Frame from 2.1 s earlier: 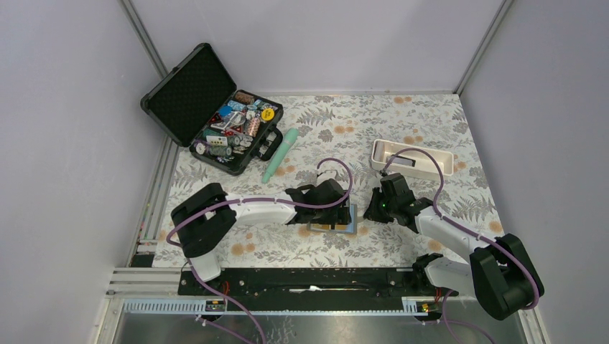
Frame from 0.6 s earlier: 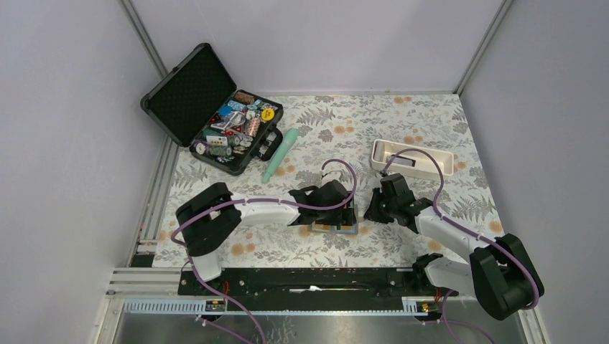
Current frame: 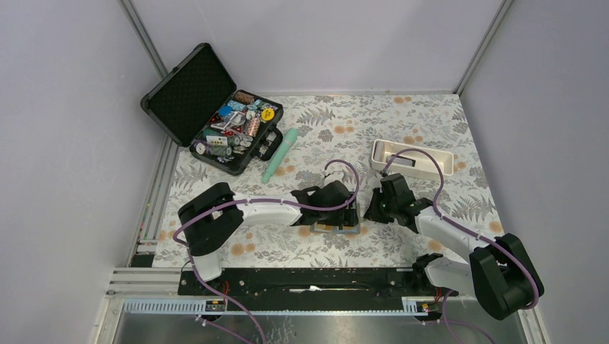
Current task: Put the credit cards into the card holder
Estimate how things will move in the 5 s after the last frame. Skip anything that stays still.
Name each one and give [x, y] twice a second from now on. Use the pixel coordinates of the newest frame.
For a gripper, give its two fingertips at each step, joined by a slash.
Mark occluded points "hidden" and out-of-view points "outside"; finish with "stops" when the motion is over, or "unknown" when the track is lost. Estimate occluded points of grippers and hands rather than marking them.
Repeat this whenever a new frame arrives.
grey card holder: [336, 220] [335, 219] [335, 219] [335, 219] [338, 219] [337, 219] [340, 219] [342, 219] [345, 219] [348, 219] [354, 218]
robot's left gripper: [337, 220]/[357, 221] [330, 215]/[355, 218] [305, 212]/[330, 211] [304, 218]/[325, 213] [314, 220]/[330, 213] [321, 218]/[336, 212] [322, 218]/[339, 213] [324, 216]/[340, 213] [331, 214]/[348, 211] [338, 217]/[355, 215] [342, 214]/[359, 212]
robot's right gripper: [365, 216]/[366, 216] [362, 213]/[373, 215] [357, 209]/[372, 212] [352, 214]/[364, 216] stops

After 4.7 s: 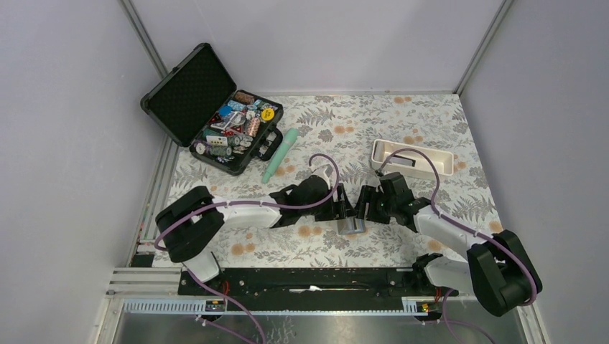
robot's left gripper: [339, 215]/[356, 214] [345, 212]/[360, 210] [350, 210]/[364, 209] [354, 210]/[367, 208] [356, 211]/[368, 209] [353, 212]/[366, 209] [353, 212]/[366, 209] [352, 211]/[365, 208] [341, 200]/[360, 197] [326, 210]/[339, 208] [326, 218]/[340, 216]
robot's right gripper: [351, 214]/[366, 217] [356, 210]/[374, 215] [370, 203]/[388, 210] [373, 207]/[387, 215] [366, 219]/[381, 228] [363, 219]/[376, 226] [363, 212]/[376, 218] [364, 212]/[368, 213] [363, 216]/[363, 216] [358, 214]/[366, 218] [361, 207]/[377, 212]

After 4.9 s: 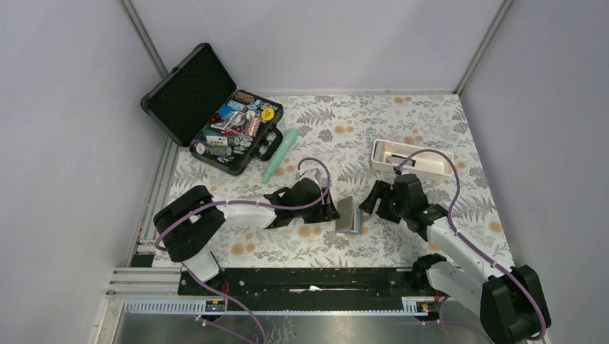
robot's left gripper: [326, 217]/[339, 216] [330, 218]/[343, 217] [336, 216]/[349, 215] stops
robot's right gripper: [361, 206]/[377, 212] [371, 205]/[385, 211] [374, 217]/[382, 220] [368, 215]/[374, 218] [363, 214]/[369, 217] [359, 214]/[365, 216] [357, 215]/[364, 218] stops

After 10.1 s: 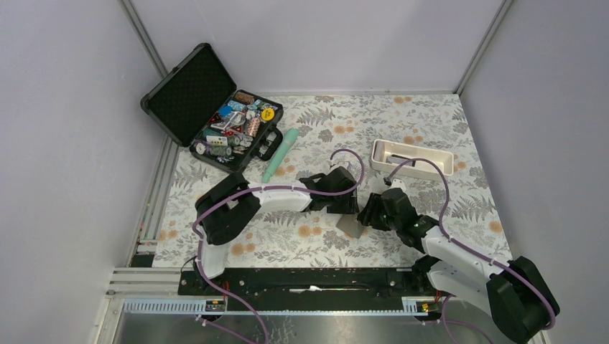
robot's left gripper: [345, 211]/[357, 212] [332, 215]/[346, 216] [333, 217]/[347, 217] [334, 218]/[348, 218] [338, 217]/[350, 219] stops

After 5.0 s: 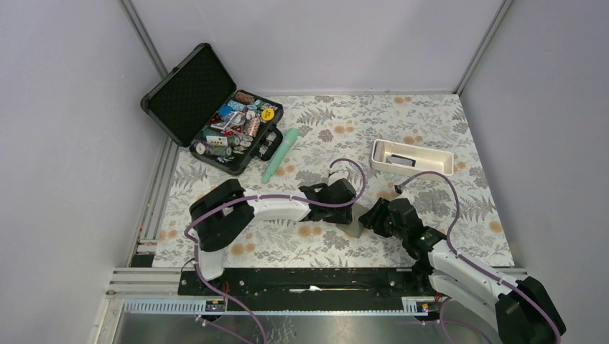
robot's left gripper: [340, 219]/[350, 220] [340, 219]/[350, 220] [340, 219]/[350, 220] [339, 220]/[349, 221] [338, 222]/[349, 223] [338, 222]/[348, 223] [334, 224]/[349, 226] [324, 227]/[337, 227] [329, 224]/[338, 224] stops

